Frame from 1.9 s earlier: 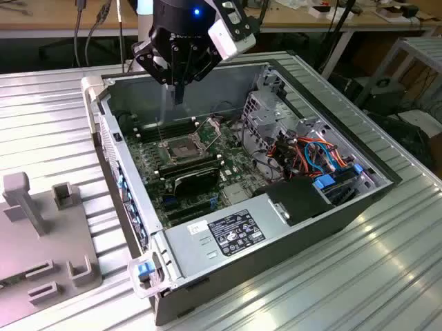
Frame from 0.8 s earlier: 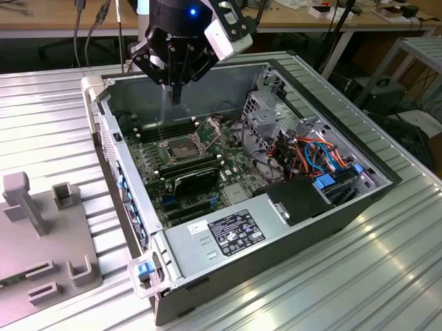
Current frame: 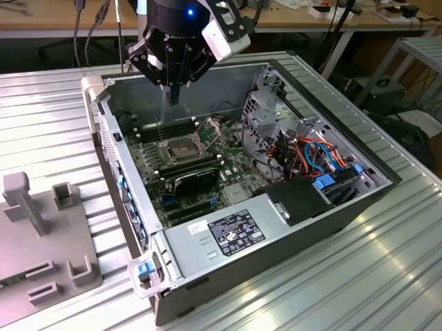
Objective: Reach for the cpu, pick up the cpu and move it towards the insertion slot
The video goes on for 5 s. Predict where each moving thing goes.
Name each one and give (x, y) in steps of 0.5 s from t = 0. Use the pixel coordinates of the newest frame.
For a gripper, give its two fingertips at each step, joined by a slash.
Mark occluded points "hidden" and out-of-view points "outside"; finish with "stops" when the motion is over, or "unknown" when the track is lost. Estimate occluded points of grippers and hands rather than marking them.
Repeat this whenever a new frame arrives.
gripper: (172, 109)/(172, 109) (172, 110)/(171, 110) (169, 110)/(169, 110) (166, 111)/(165, 111) (161, 112)/(161, 112) (157, 113)/(156, 113) (154, 113)/(153, 113) (151, 114)/(150, 114) (148, 114)/(147, 114) (144, 115)/(143, 115) (139, 116)/(139, 116)

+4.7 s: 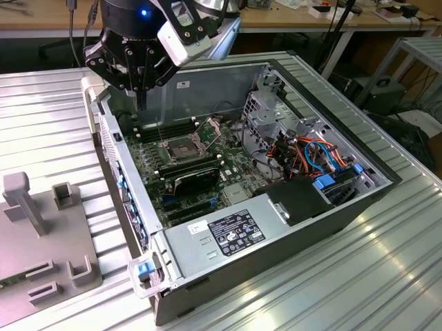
gripper: (142, 115)/(142, 115) (137, 116)/(136, 116) (131, 117)/(131, 117) (126, 118)/(126, 118) (121, 119)/(120, 120) (115, 121)/(115, 121) (110, 122)/(109, 122) (106, 122)/(106, 122) (103, 123)/(102, 123) (99, 124)/(98, 124) (94, 125)/(94, 125)

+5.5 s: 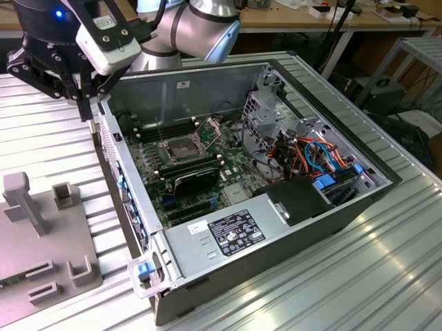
gripper: (89, 126)/(88, 126) (84, 127)/(84, 127) (80, 128)/(80, 128) (75, 129)/(74, 129) (69, 130)/(69, 130) (65, 131)/(64, 131) (59, 132)/(59, 132) (53, 133)/(53, 133) (46, 136)/(45, 136) (38, 139)/(38, 140) (32, 143)/(31, 143)

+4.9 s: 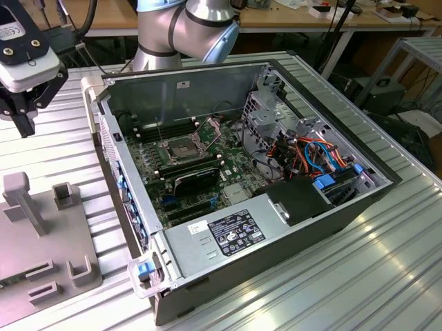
gripper: (33, 143)/(33, 143) (27, 146)/(26, 146) (20, 150)/(20, 150) (12, 155)/(12, 155) (6, 159)/(5, 159) (2, 161)/(2, 161) (2, 161)/(1, 161) outside outside outside outside

